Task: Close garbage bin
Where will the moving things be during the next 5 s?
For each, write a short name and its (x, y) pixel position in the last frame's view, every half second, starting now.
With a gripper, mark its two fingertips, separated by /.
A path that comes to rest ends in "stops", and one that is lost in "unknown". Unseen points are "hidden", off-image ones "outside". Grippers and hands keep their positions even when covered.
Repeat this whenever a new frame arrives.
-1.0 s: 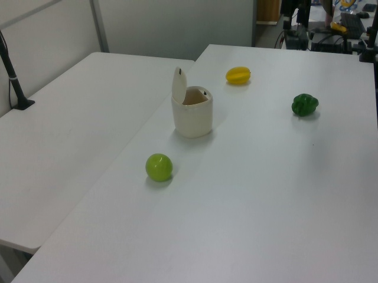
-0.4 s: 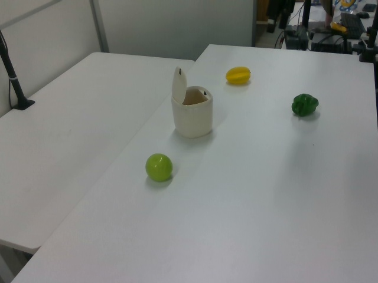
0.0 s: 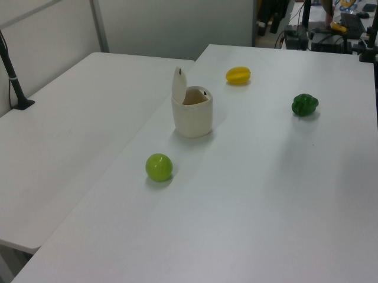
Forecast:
white garbage bin lid: (180, 85) (180, 85) (180, 85) (180, 85) (180, 85) (180, 85) (181, 86) (191, 94) stops
gripper: (273, 34)/(261, 36) (262, 35)/(253, 36) (251, 38)/(249, 38) (214, 45)/(214, 45) (186, 58)/(186, 58) (174, 64)/(174, 65) (175, 72)/(175, 72) (194, 88)/(194, 88) (198, 94)/(198, 94) (199, 90)/(199, 90) (245, 64)/(245, 65)

